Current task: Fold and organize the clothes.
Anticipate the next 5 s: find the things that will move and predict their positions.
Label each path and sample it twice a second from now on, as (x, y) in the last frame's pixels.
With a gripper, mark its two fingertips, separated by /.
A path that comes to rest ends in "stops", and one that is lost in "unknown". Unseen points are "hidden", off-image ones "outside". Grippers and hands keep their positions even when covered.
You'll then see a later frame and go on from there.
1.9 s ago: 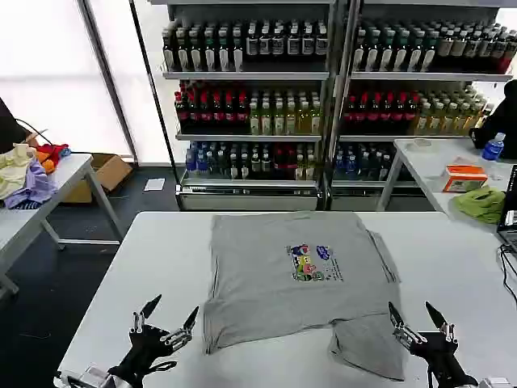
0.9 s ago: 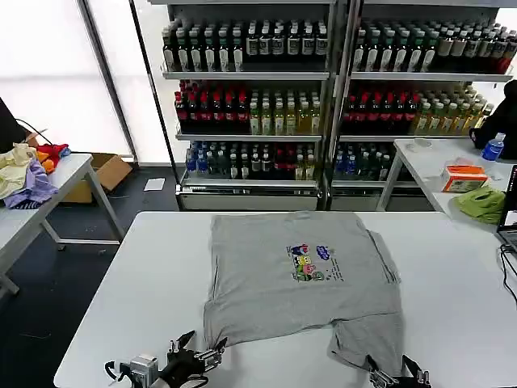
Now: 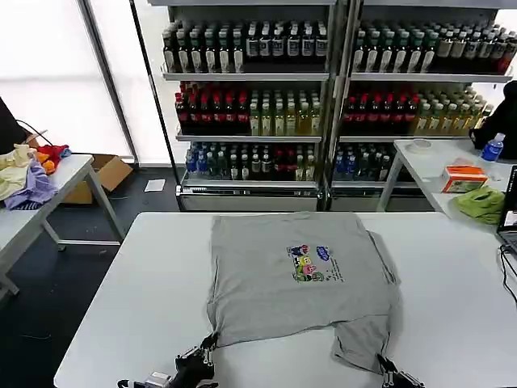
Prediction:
gray printed shirt: (302, 285) (297, 286) (292, 293) (288, 291) (289, 277) (287, 268) (286, 267) (286, 267) (287, 267) (287, 271) (279, 290)
robot's left gripper: (218, 342)/(219, 342) (208, 335)/(209, 336) (190, 334)/(191, 334) (187, 329)/(188, 330) (193, 297)/(194, 297) (183, 268)/(208, 277) (171, 269)/(197, 277) (196, 290)/(198, 291) (200, 297)/(200, 298) (197, 302)/(198, 302) (179, 322)/(182, 322)
robot's right gripper: (377, 352)/(377, 352) (375, 359)/(375, 359) (374, 364)/(374, 364) (379, 321)/(379, 321) (379, 276)/(379, 276) (346, 258)/(373, 256) (357, 269)/(385, 267) (370, 298)/(370, 298) (369, 304)/(369, 304) (370, 308)/(370, 308) (370, 331)/(370, 331)

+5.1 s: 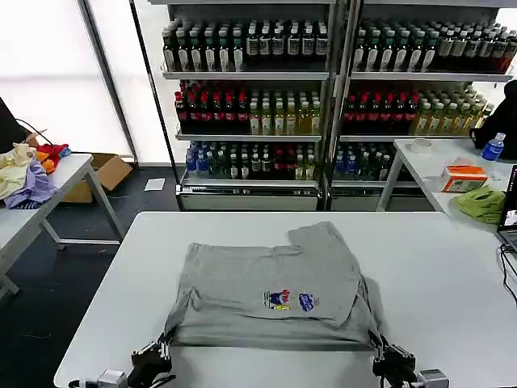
gray printed shirt: (277, 294) (275, 306) (275, 306) (274, 306) (274, 306) (274, 306) (274, 306) (274, 305) (274, 302) (275, 305) (276, 319)
robot's left gripper: (161, 328)/(190, 331) (141, 334)/(173, 339) (145, 298)/(174, 306) (168, 265)/(192, 274) (179, 247)/(200, 255) (194, 254)/(194, 254) (199, 259)/(199, 260) (200, 254)/(200, 254) (197, 242)/(197, 242) (190, 256)/(191, 256) (167, 287)/(192, 299)
robot's right gripper: (353, 338)/(384, 333) (358, 329)/(391, 323) (349, 261)/(376, 253) (331, 236)/(353, 230) (321, 231)/(341, 226) (322, 234)/(322, 234) (316, 237)/(316, 237) (316, 233)/(316, 233) (332, 217)/(332, 217) (356, 235)/(356, 235) (348, 283)/(364, 283)

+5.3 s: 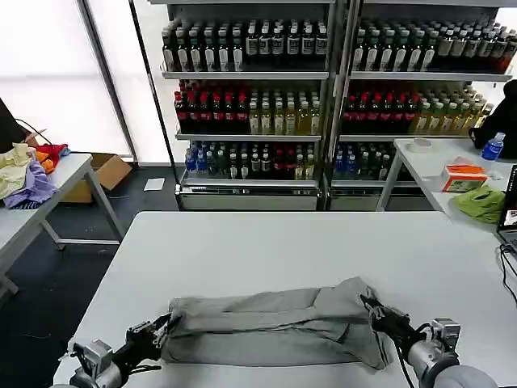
gray printed shirt: (277, 327) (277, 327) (277, 327) (277, 327) (255, 324) (233, 321) (213, 319) (205, 315) (216, 317) (225, 319) (225, 319)
robot's left gripper: (165, 311)/(191, 324) (143, 299)/(172, 309) (153, 305)/(185, 305) (179, 319)/(180, 319) (185, 326)/(185, 326) (177, 315)/(178, 315) (101, 289)/(102, 289) (129, 267)/(130, 267) (221, 291)/(222, 292) (241, 299)/(268, 303) (229, 289)/(257, 292)
robot's right gripper: (352, 294)/(379, 293) (367, 272)/(395, 270) (372, 276)/(402, 274) (372, 280)/(402, 277) (373, 281)/(403, 278) (375, 279)/(405, 276) (371, 278)/(401, 275) (370, 284)/(400, 281) (368, 293)/(397, 291) (365, 296)/(394, 294) (362, 295)/(391, 294)

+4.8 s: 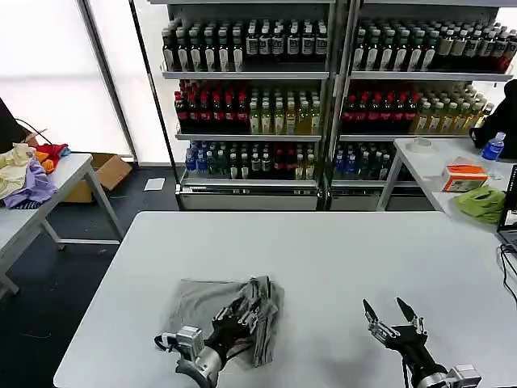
gray printed shirt: (225, 319) (225, 319) (225, 319) (225, 319) (226, 319) (216, 316) (178, 305) (139, 294) (157, 296) (212, 307) (245, 309)
robot's left gripper: (241, 298)/(268, 301) (178, 279)/(206, 279) (148, 296)/(177, 293) (165, 307)/(191, 304) (191, 310)/(192, 310) (184, 305)/(185, 305) (107, 280)/(108, 280) (77, 254)/(78, 254) (216, 281)/(229, 279) (273, 292)/(300, 289) (229, 255)/(254, 248)
robot's right gripper: (364, 296)/(393, 294) (360, 297)/(389, 295) (360, 296)/(389, 294) (360, 298)/(389, 296) (361, 297)/(390, 295) (362, 295)/(391, 294) (362, 292)/(391, 291) (360, 292)/(388, 292) (365, 296)/(393, 298) (340, 299)/(368, 299) (281, 311)/(281, 311)

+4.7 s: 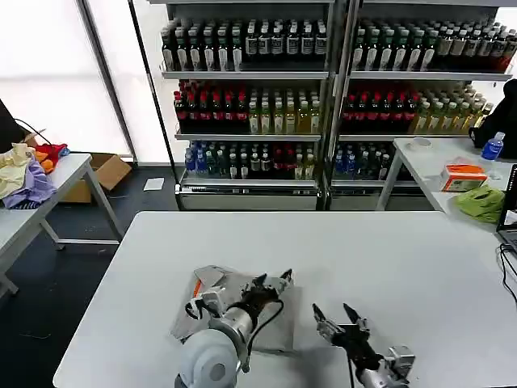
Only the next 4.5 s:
gray printed shirt: (234, 311) (252, 308) (269, 304) (288, 300) (301, 298) stops
robot's left gripper: (269, 276)/(295, 271) (198, 249)/(223, 241) (158, 251)/(185, 242) (151, 254)/(177, 245) (142, 254)/(169, 245) (143, 257)/(171, 248) (147, 259)/(175, 250) (148, 257)/(177, 250) (147, 257)/(178, 254) (144, 251)/(177, 253)
robot's right gripper: (311, 301)/(338, 301) (262, 316)/(262, 316) (275, 304)/(275, 304) (310, 288)/(334, 283) (336, 276)/(361, 270) (317, 267)/(343, 261) (311, 279)/(336, 276) (345, 250)/(375, 246) (408, 257)/(442, 257) (437, 269)/(474, 271)

